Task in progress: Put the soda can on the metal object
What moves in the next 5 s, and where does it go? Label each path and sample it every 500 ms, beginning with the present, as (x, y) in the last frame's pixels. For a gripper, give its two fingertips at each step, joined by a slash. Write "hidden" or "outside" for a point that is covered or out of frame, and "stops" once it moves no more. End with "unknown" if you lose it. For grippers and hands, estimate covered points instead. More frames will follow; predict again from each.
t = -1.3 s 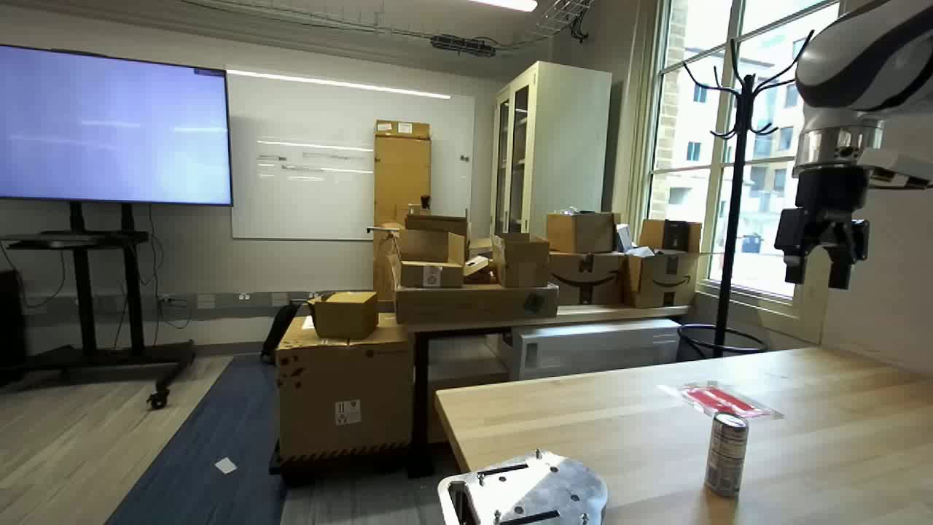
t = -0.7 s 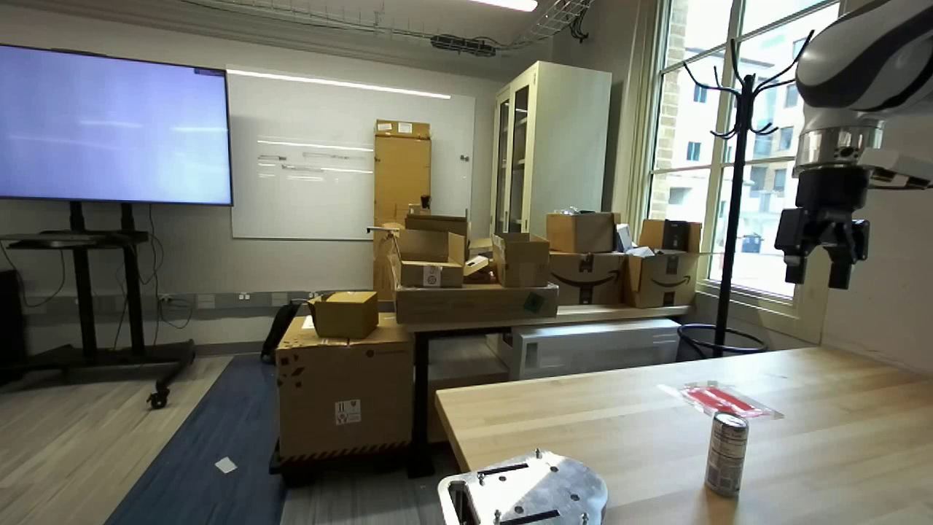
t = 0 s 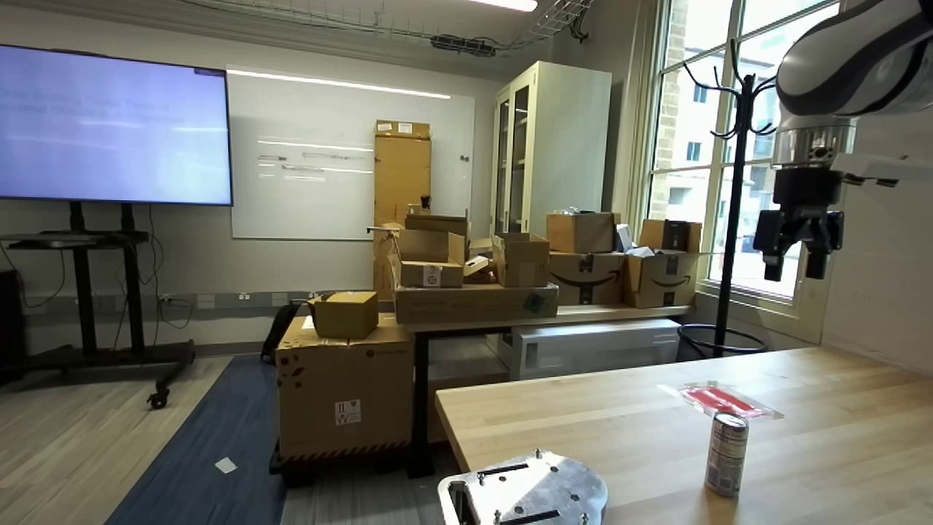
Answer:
gripper: (811, 278)/(776, 281) (777, 289)/(746, 300) (757, 353)/(726, 364) (754, 385)/(722, 395) (752, 401)/(720, 411) (746, 410)/(714, 420) (744, 415)/(712, 425) (741, 419)/(710, 430) (746, 423)/(714, 433) (742, 432)/(718, 440) (740, 430)/(721, 436)

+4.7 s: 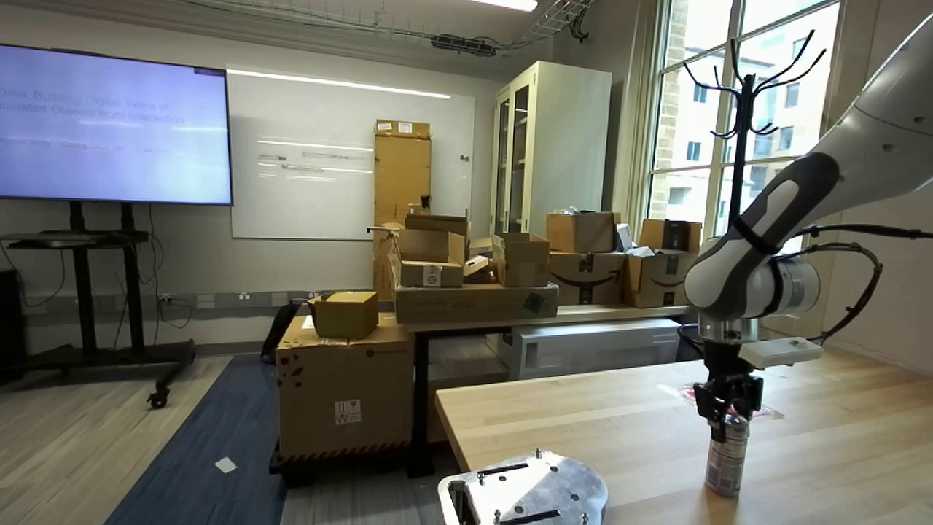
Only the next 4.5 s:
silver soda can: (726, 455) (721, 425) (663, 388) (599, 401) (568, 419) (546, 437) (540, 444) stops
gripper: (740, 435)/(721, 441) (736, 405)/(718, 412) (676, 367)/(662, 378) (606, 376)/(595, 391) (573, 392)/(565, 411) (551, 411)/(543, 430) (544, 415)/(535, 434) (545, 421)/(535, 441) (548, 402)/(533, 431) (590, 348)/(570, 369)

